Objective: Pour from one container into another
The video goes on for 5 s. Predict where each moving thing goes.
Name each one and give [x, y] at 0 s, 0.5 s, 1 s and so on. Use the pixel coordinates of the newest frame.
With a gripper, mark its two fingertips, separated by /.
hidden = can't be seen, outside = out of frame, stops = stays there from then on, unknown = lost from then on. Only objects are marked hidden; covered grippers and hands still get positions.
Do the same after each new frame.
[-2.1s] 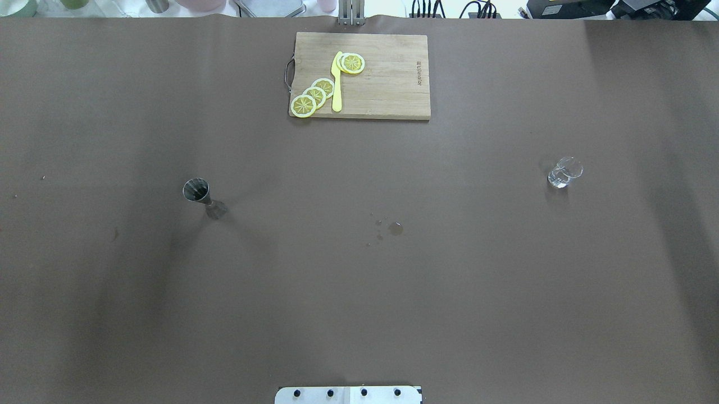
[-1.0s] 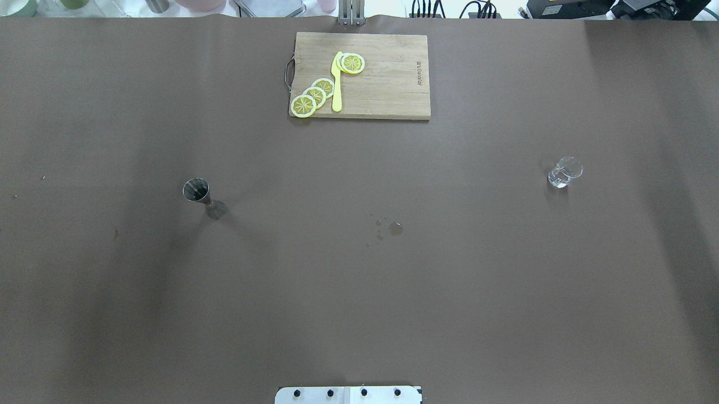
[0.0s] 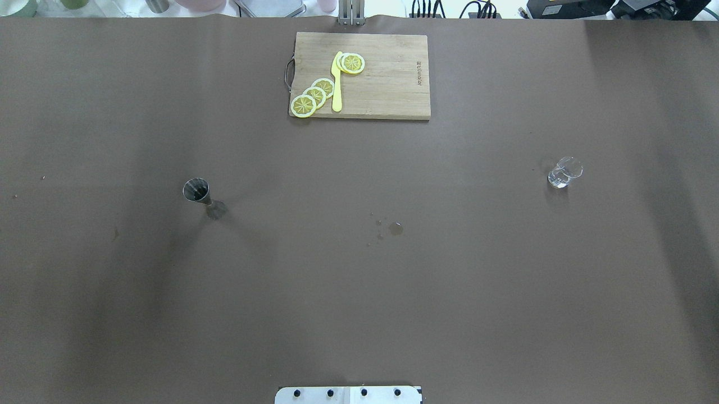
robot's left gripper: outside outside outside outside outside outside outside outside outside/[11, 158] [25, 191]/[73, 185] [77, 216]/[124, 209]
robot's right gripper: outside outside outside outside outside [693, 153]/[716, 141] [682, 152]/[703, 139] [676, 149]/[698, 134] [675, 152]/[696, 128] [666, 153]/[682, 125] [651, 154]/[664, 124]

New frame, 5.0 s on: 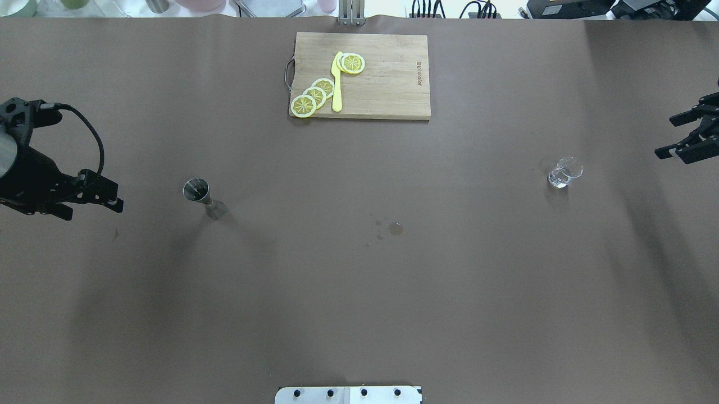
robot's left gripper: [73, 214]/[120, 207] [120, 235]/[168, 228] [147, 235]/[195, 230] [162, 227]/[209, 224] [180, 227]/[228, 229] [195, 257]/[242, 262] [182, 260]/[230, 267] [178, 249]/[226, 256] [184, 239]/[230, 244] [179, 228]/[225, 232] [184, 219]/[229, 221]
robot's right gripper: [652, 154]/[666, 125] [637, 158]/[649, 127] [617, 169]/[629, 137] [608, 176]/[619, 145] [600, 176]/[610, 145] [596, 180]/[601, 145] [603, 193]/[603, 157] [603, 190]/[606, 155] [593, 181]/[603, 151] [581, 179]/[593, 149] [567, 183]/[580, 153]

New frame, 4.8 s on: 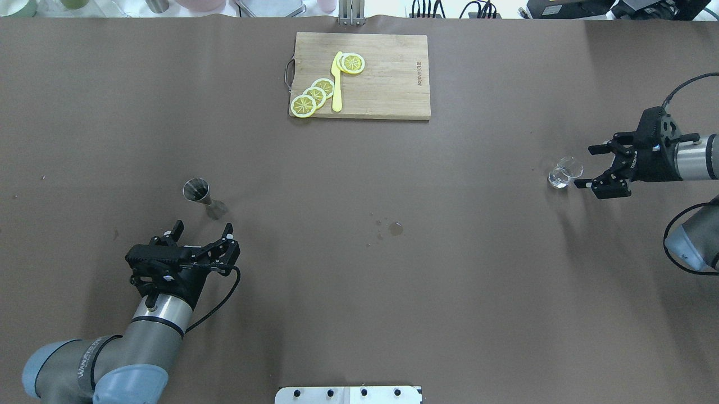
robot's left gripper: [184, 223]/[229, 226] [180, 211]/[225, 214] [181, 205]/[226, 205] [186, 202]/[229, 202] [184, 199]/[228, 198] [188, 200]/[231, 199] [192, 199]/[230, 198] [192, 194]/[224, 193] [196, 191]/[219, 190] [198, 192]/[220, 191] [202, 192]/[220, 192]
robot's right gripper: [571, 182]/[584, 151] [563, 184]/[576, 154] [555, 180]/[569, 149] [554, 179]/[567, 149] [554, 179]/[567, 148] [556, 181]/[569, 150] [554, 184]/[567, 153] [552, 188]/[564, 157] [549, 188]/[560, 160] [547, 186]/[557, 161] [547, 184]/[555, 163]

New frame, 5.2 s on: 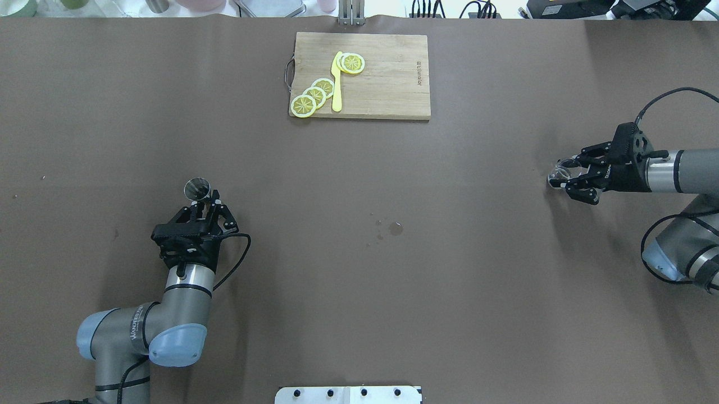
steel jigger: [204, 198] [208, 190] [224, 183] [253, 168] [288, 143] [326, 122] [353, 138] [366, 160] [370, 165] [373, 168] [374, 171]
small clear glass cup: [561, 175] [559, 168] [562, 151] [555, 138] [549, 128] [543, 117] [521, 117] [508, 117] [506, 115] [504, 113] [494, 116]
robot's left gripper: [206, 192]/[217, 191] [209, 186]/[219, 185] [228, 181]/[238, 183] [253, 171]/[262, 174] [296, 145]/[304, 151] [331, 123]/[338, 131] [363, 148]/[369, 157] [370, 169]/[375, 178] [374, 174]/[379, 184] [379, 176]/[383, 185] [379, 183]/[384, 192]
robot's right gripper: [546, 182]/[553, 164] [545, 177]/[551, 159] [550, 158]/[556, 140] [542, 146]/[547, 128] [537, 135]/[541, 117] [530, 125]/[535, 106] [503, 129]/[510, 108] [493, 133]/[498, 110] [489, 137]/[495, 112] [486, 138]/[492, 112] [482, 142]/[487, 116]

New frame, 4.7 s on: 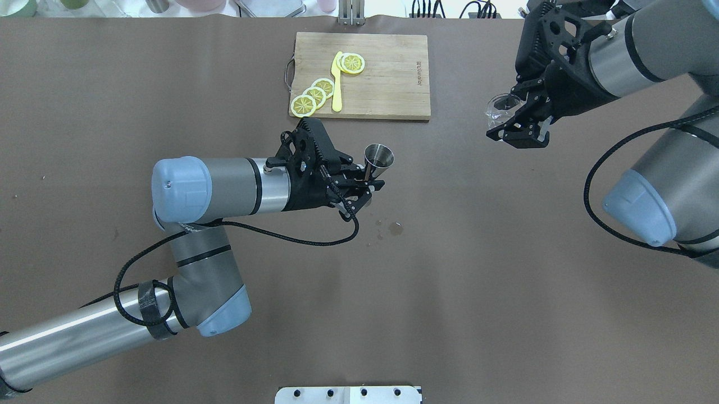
steel jigger: [373, 168] [374, 173] [375, 177] [375, 177] stops
small clear glass cup: [503, 113] [488, 117] [472, 123] [457, 130] [440, 136] [431, 138] [424, 138] [416, 139] [412, 142] [408, 150] [407, 156]
robot's right gripper: [486, 140]/[491, 115] [475, 143]/[480, 117] [462, 150]/[463, 123] [451, 157]/[447, 129] [437, 161]/[433, 132] [422, 169]/[417, 141] [417, 167]/[413, 138] [418, 164]/[414, 136] [414, 167]/[411, 138] [412, 172]/[408, 143] [413, 177]/[406, 148]

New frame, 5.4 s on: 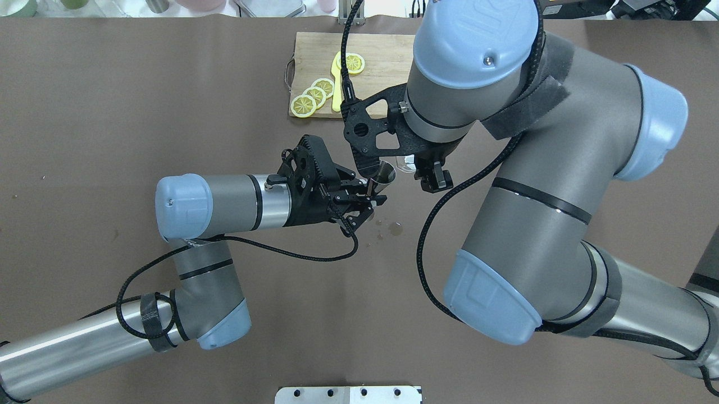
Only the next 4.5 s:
small clear glass cup: [409, 158] [411, 157] [405, 162] [403, 162] [405, 158] [406, 154] [404, 149] [401, 148] [394, 159] [390, 167]
robot's right gripper: [418, 177]/[409, 148] [418, 174]/[407, 147] [409, 179]/[398, 151] [413, 178]/[400, 151] [417, 174]/[403, 147] [419, 169]/[405, 142] [416, 162]/[402, 135] [415, 161]/[401, 134] [415, 167]/[400, 141] [416, 171]/[401, 146]

